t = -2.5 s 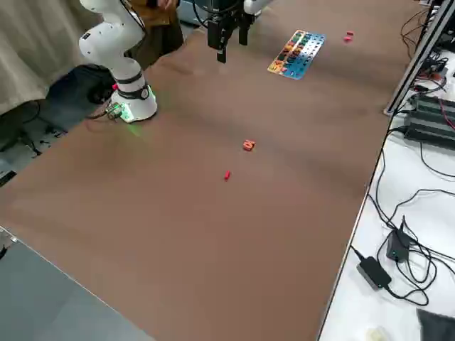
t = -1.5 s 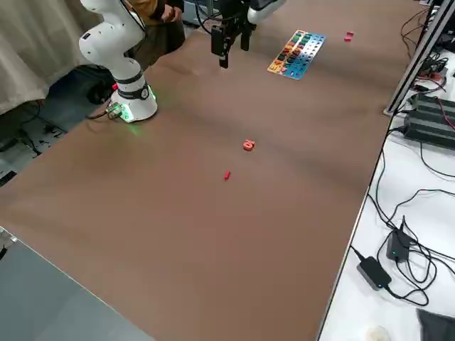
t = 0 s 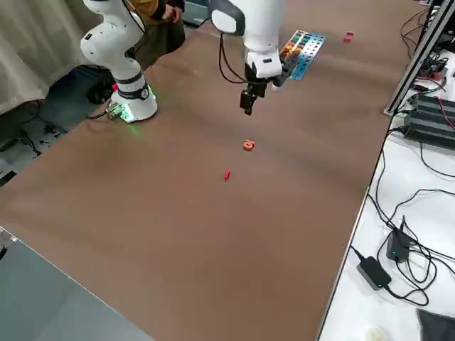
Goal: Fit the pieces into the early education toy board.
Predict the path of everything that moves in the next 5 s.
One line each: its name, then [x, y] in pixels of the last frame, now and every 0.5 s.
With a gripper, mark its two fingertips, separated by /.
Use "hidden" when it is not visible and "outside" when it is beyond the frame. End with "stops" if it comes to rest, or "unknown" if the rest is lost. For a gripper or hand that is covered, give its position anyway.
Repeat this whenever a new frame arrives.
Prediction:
colorful number puzzle board: [297, 54] [297, 54] [297, 54] [297, 54] [297, 55] [297, 55] [295, 58] [292, 63] [290, 67] [287, 72] [285, 76]
left gripper: [248, 114]/[244, 107] [246, 125]/[242, 119] [244, 135]/[241, 130] [244, 143]/[241, 138] [245, 146]/[242, 141] [246, 149]/[243, 144] stops
right gripper: outside outside outside [315, 30]/[316, 28] [314, 33]/[315, 31] [312, 35]/[314, 33] [310, 38]/[312, 36] [308, 42]/[309, 40] [305, 45]/[306, 43] [303, 49]/[304, 47] [300, 53]/[302, 50]

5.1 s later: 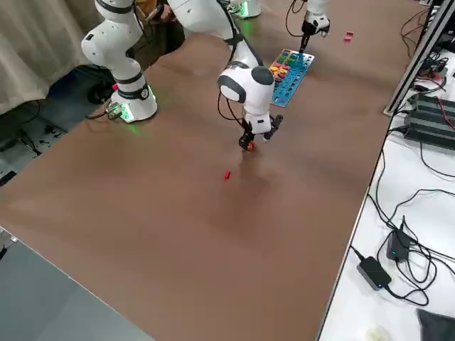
colorful number puzzle board: [284, 77] [281, 81] [277, 86] [272, 91] [267, 97] stops
orange number 3 piece: [249, 145] [249, 145] [249, 145] [249, 145] [250, 145] [251, 140] [253, 134] [255, 127] [258, 114] [260, 108] [261, 108]
left gripper: [245, 149]/[242, 145] [245, 149]/[242, 145] [246, 149]/[243, 145] [247, 150]/[244, 145] [247, 150]/[245, 144] [249, 145]/[246, 139] [250, 139]/[248, 134] [252, 132]/[250, 127] [256, 119]/[253, 113] [258, 113]/[256, 108] [260, 113]/[258, 107]
right gripper: [300, 53]/[301, 51] [296, 57]/[298, 55] [291, 59]/[293, 57] [286, 63]/[287, 61] [281, 67]/[282, 65] [296, 56]/[297, 53] [311, 45]/[313, 42] [328, 33]/[329, 30] [349, 18]/[351, 15] [359, 11]/[361, 9] [363, 11]/[364, 9]

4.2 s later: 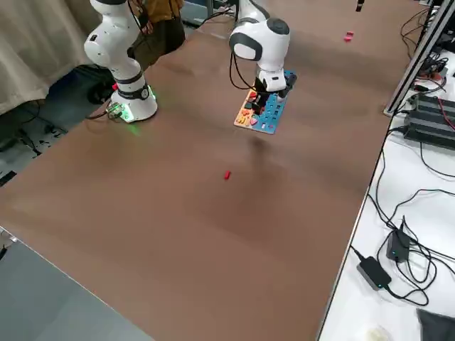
right gripper: [358, 11]/[359, 9] [361, 11]/[362, 9] [362, 12]/[364, 10] [357, 21]/[358, 19] [351, 30]/[352, 27] [349, 33]/[350, 30] stops

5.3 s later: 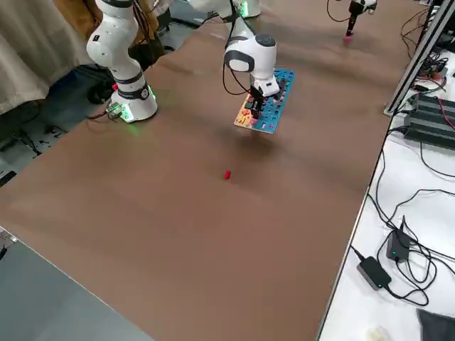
small pink bar piece: [350, 34] [351, 32] [353, 30] [353, 27] [348, 22] [343, 17] [335, 16] [322, 20] [309, 25] [296, 34] [291, 39]
right gripper: [348, 36]/[350, 33] [350, 34]/[351, 31] [352, 31]/[353, 29] [352, 28]/[353, 26] [347, 23]/[348, 21] [342, 19]/[343, 16] [334, 17]/[335, 15] [321, 22]/[322, 19] [307, 27]/[308, 24] [295, 35]/[295, 33] [289, 41]/[290, 38]

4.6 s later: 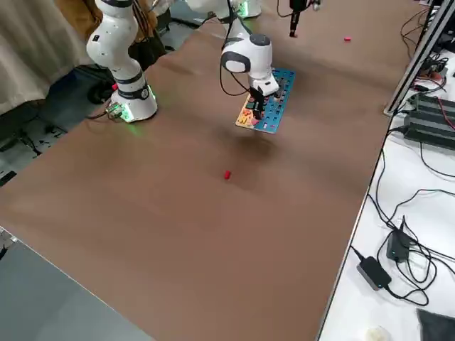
small pink bar piece: [294, 36] [290, 40] [286, 45] [284, 47] [283, 49] [281, 52] [279, 56] [279, 59] [279, 61] [279, 62] [279, 65]
left gripper: [258, 119]/[256, 114] [258, 119]/[255, 114] [257, 119]/[255, 114] [257, 119]/[254, 113] [256, 119]/[253, 113] [256, 119]/[253, 113] [256, 119]/[253, 113] [255, 118]/[252, 113] [253, 117]/[249, 112] [250, 116]/[247, 112] [243, 126]/[238, 122]
right gripper: [292, 37]/[293, 35] [288, 41]/[289, 39] [284, 46]/[285, 44] [283, 48]/[284, 46] [282, 50]/[282, 48] [280, 54]/[281, 51] [278, 57]/[279, 55] [277, 60]/[278, 58] [278, 62]/[278, 60] [278, 64]/[279, 62] [278, 66]/[278, 64]

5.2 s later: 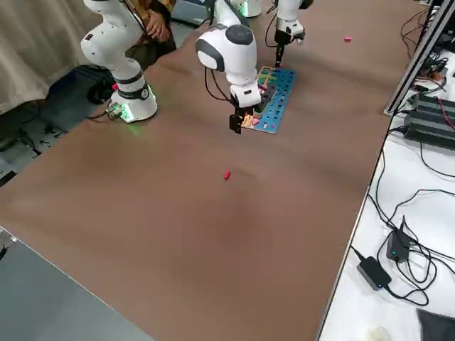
left gripper: [238, 134]/[232, 129] [234, 150]/[227, 146] [229, 166]/[223, 163] [226, 171]/[219, 168] [222, 177]/[215, 174] [221, 180]/[214, 177] [223, 180]/[216, 177] stops

